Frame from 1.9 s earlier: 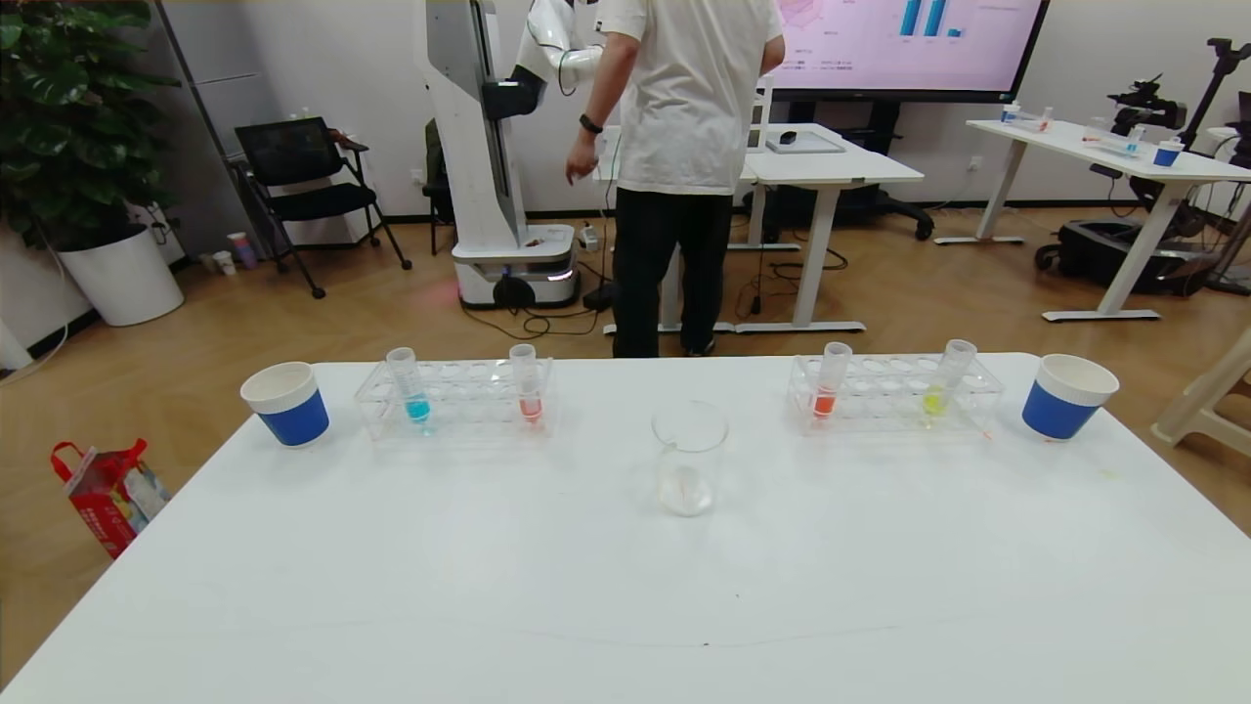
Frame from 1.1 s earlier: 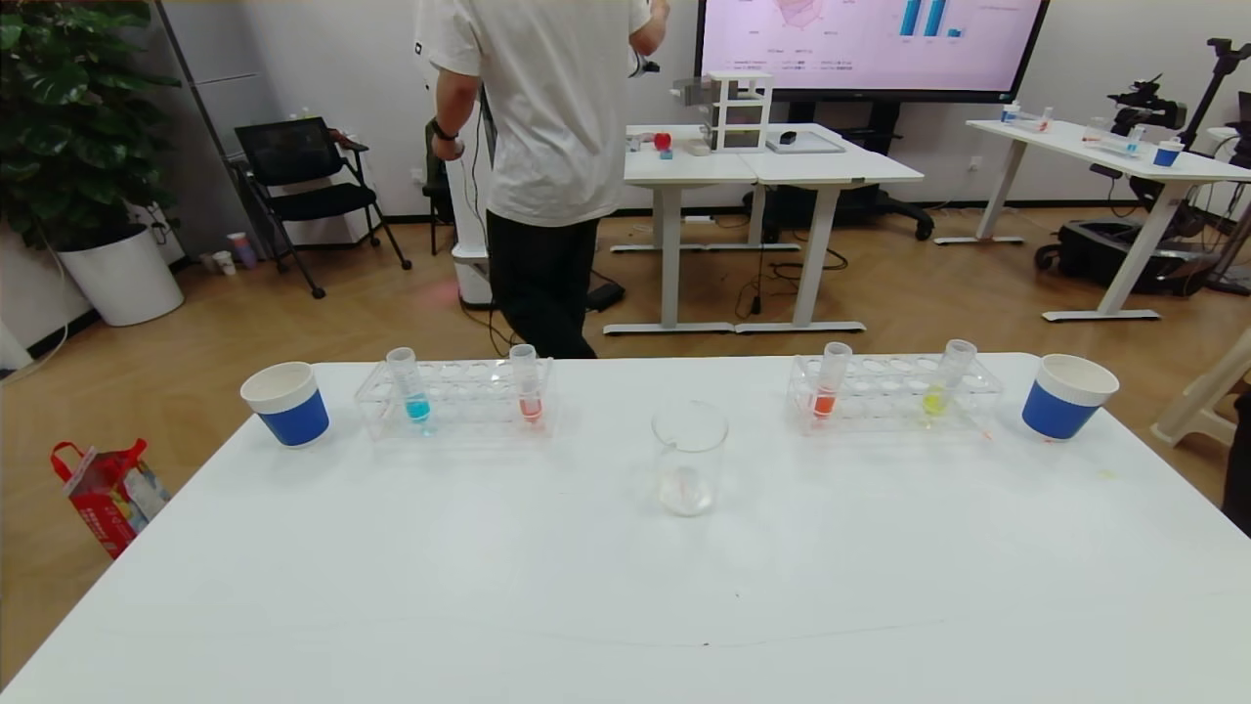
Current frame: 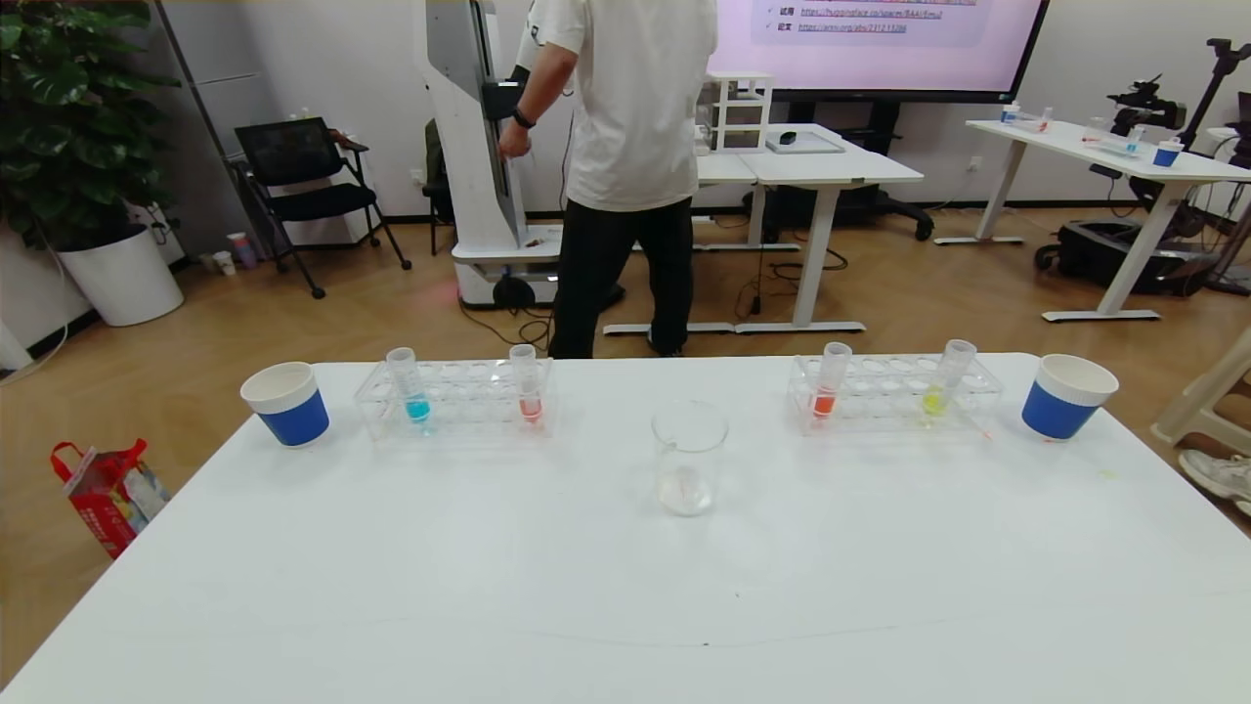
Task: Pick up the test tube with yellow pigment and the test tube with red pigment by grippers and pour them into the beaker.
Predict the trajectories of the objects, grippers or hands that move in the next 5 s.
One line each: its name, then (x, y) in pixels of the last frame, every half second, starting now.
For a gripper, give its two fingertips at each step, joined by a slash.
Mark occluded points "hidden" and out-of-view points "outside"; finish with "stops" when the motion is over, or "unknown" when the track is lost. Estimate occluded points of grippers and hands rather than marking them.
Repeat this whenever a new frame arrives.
test tube with yellow pigment: (946, 383) (946, 383) (946, 383) (946, 383) (946, 383) (946, 383) (949, 382) (950, 362) (950, 329) (929, 303) (823, 302)
robot's right gripper: outside (1072, 325)/(1184, 324) (975, 324)/(1059, 325) (949, 353)/(1020, 353) (933, 349)/(998, 347) (924, 338)/(988, 336) (942, 342)/(964, 341) (947, 327)/(965, 325) (960, 284)/(979, 281) (913, 251)/(932, 245) (790, 252)/(806, 235)

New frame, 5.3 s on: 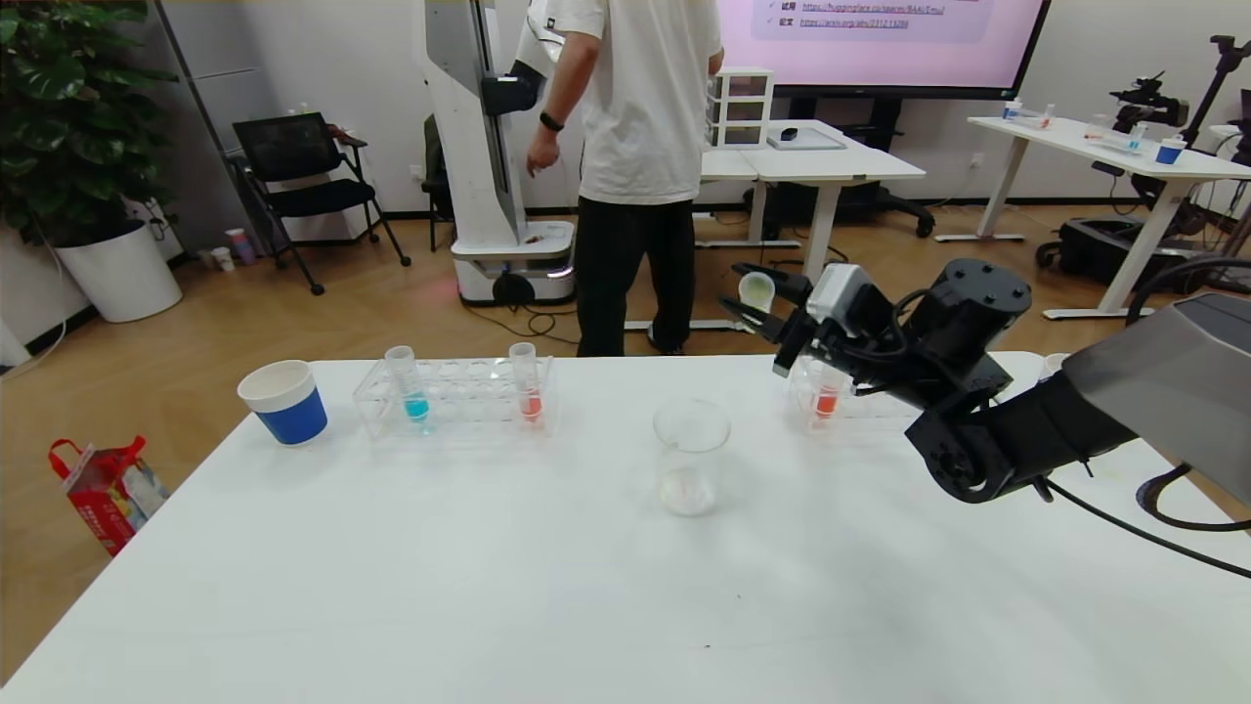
test tube with yellow pigment: (753, 301) (731, 331) (715, 350) (708, 352) (708, 344) (708, 342) (708, 343) (711, 345) (715, 342) (735, 302) (781, 251)
robot's right gripper: (725, 283)/(739, 261) (699, 323)/(709, 299) (679, 344)/(686, 319) (673, 349)/(678, 326) (674, 345)/(680, 324) (673, 348)/(677, 327) (674, 346)/(678, 327) (677, 347)/(679, 330) (678, 356)/(680, 340) (693, 305)/(700, 281) (755, 206)/(778, 190)

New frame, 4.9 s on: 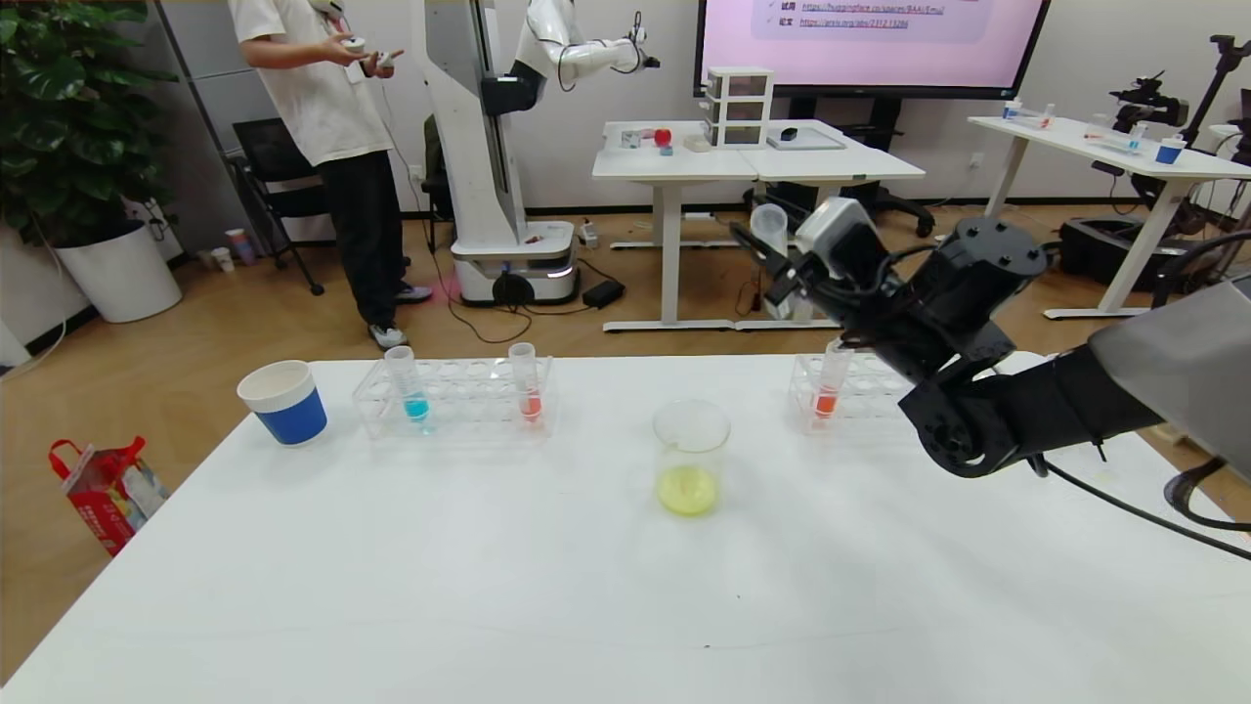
test tube with yellow pigment: (770, 239) (811, 284) (931, 261) (1083, 283) (1109, 318) (1097, 351) (1072, 375) (1054, 387) stops
robot's right gripper: (737, 213)/(757, 193) (783, 239)/(807, 233) (904, 210)/(929, 208) (1072, 235)/(1099, 235) (1107, 275)/(1134, 277) (1087, 308)/(1111, 310) (1058, 323)/(1111, 328) (1026, 297)/(1112, 302) (905, 243)/(990, 241) (950, 179)/(1053, 178) outside

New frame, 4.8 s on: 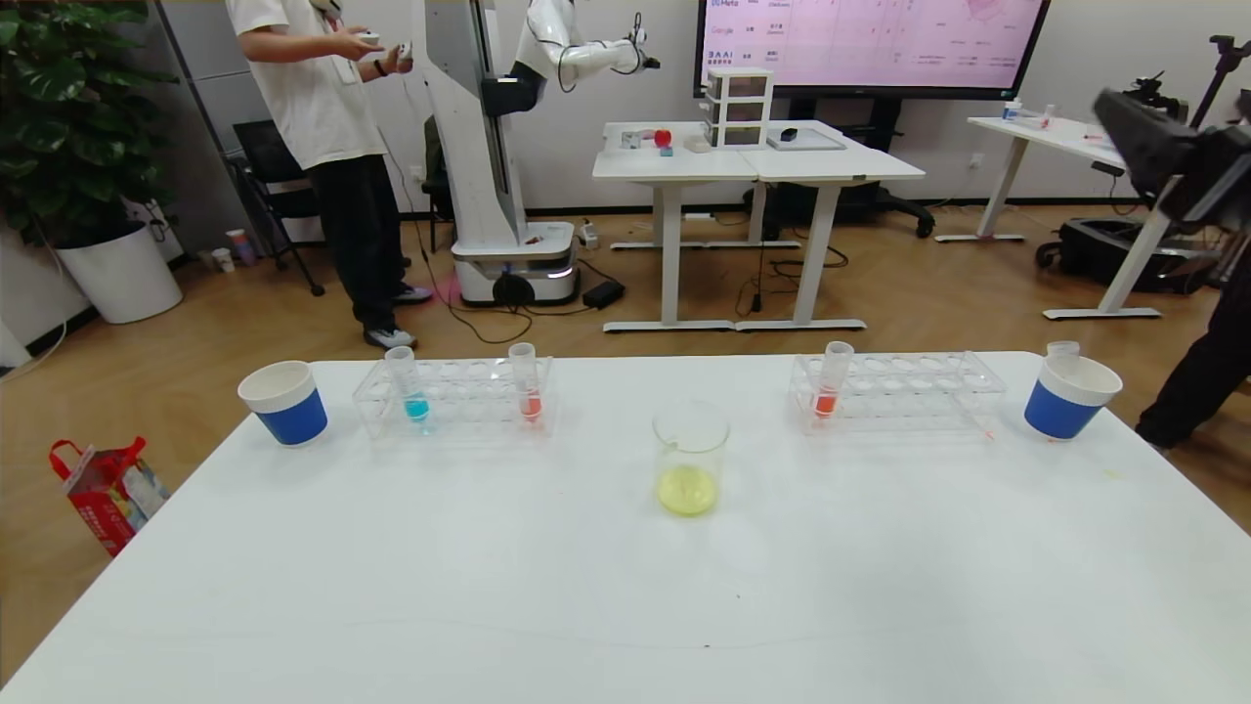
robot's left gripper: outside outside outside outside outside outside outside/(42, 596) (164, 347)/(292, 344) (395, 356)/(494, 353) (466, 381)/(552, 381) (482, 370)/(562, 370)
robot's right gripper: (1110, 88)/(1242, 97) outside outside outside outside stops

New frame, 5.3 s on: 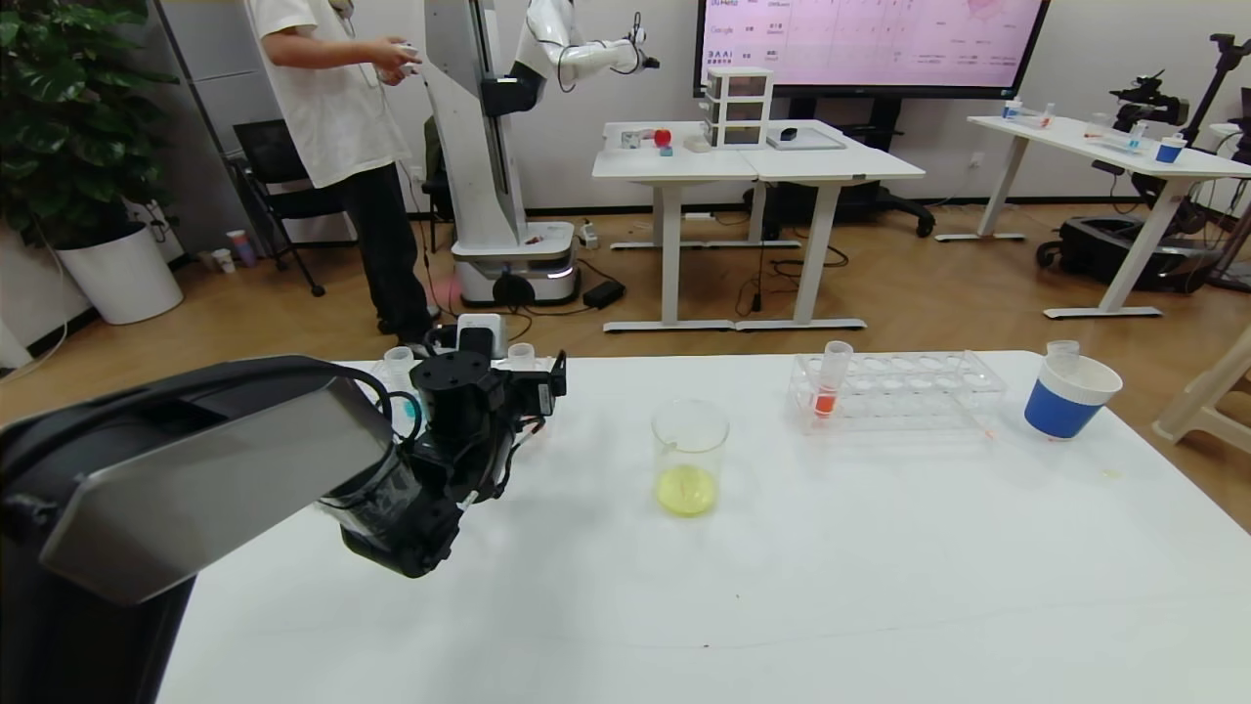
test tube with red pigment: (528, 387) (528, 387) (526, 379) (528, 367) (551, 342) (577, 324) (616, 331) (655, 339) (668, 337) stops
robot's left gripper: (484, 357)/(562, 357) (487, 357)/(563, 357) (517, 356)/(539, 356) (519, 332)/(539, 333) (517, 289)/(538, 290) (594, 287)/(612, 296) (656, 279)/(671, 299) (692, 318)/(698, 342) (703, 325)/(706, 348) (706, 330)/(707, 350) (705, 335)/(705, 354)

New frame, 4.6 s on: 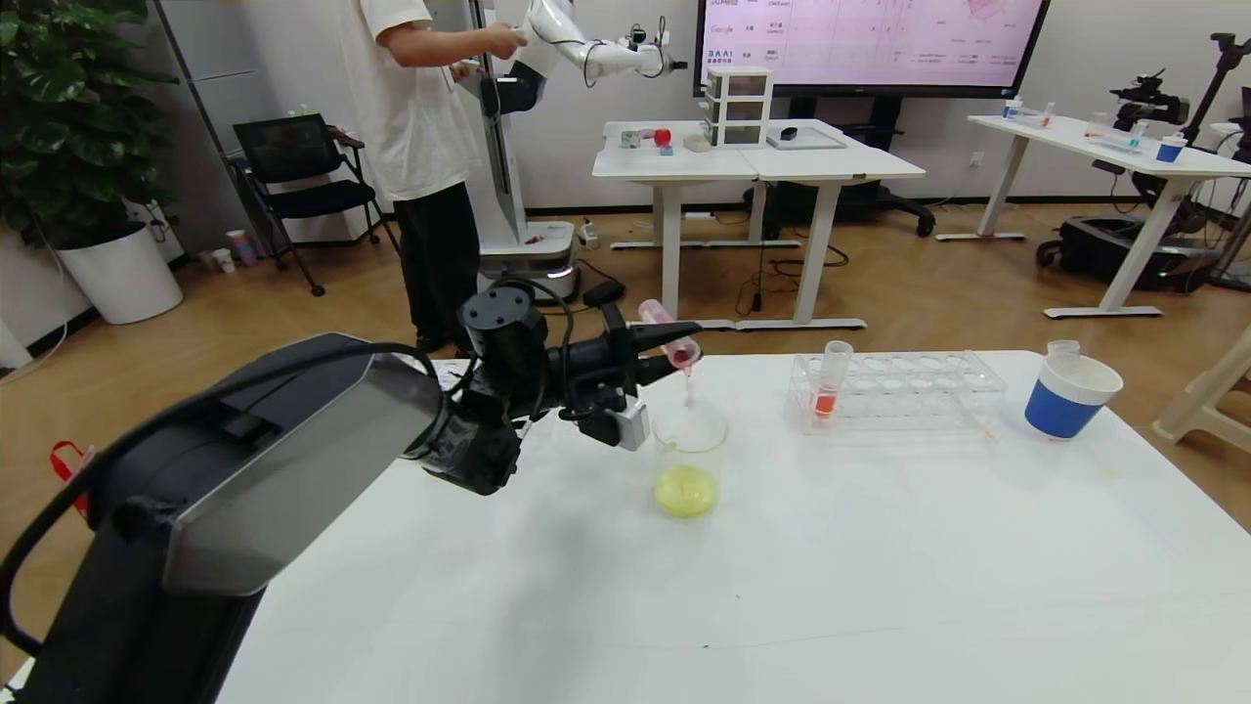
test tube with red pigment: (670, 334) (669, 336) (668, 337) (661, 333) (634, 309) (598, 304) (554, 311) (511, 318) (413, 321) (310, 323) (226, 329)
robot's left gripper: (706, 331)/(707, 351) (705, 337)/(705, 355) (707, 342)/(705, 358) (707, 346)/(705, 361) (682, 284)/(689, 306) (581, 278)/(604, 285) (549, 299)/(572, 298) (496, 281)/(519, 280) (315, 247)/(339, 244) (185, 267)/(211, 262) (216, 304)/(239, 298)

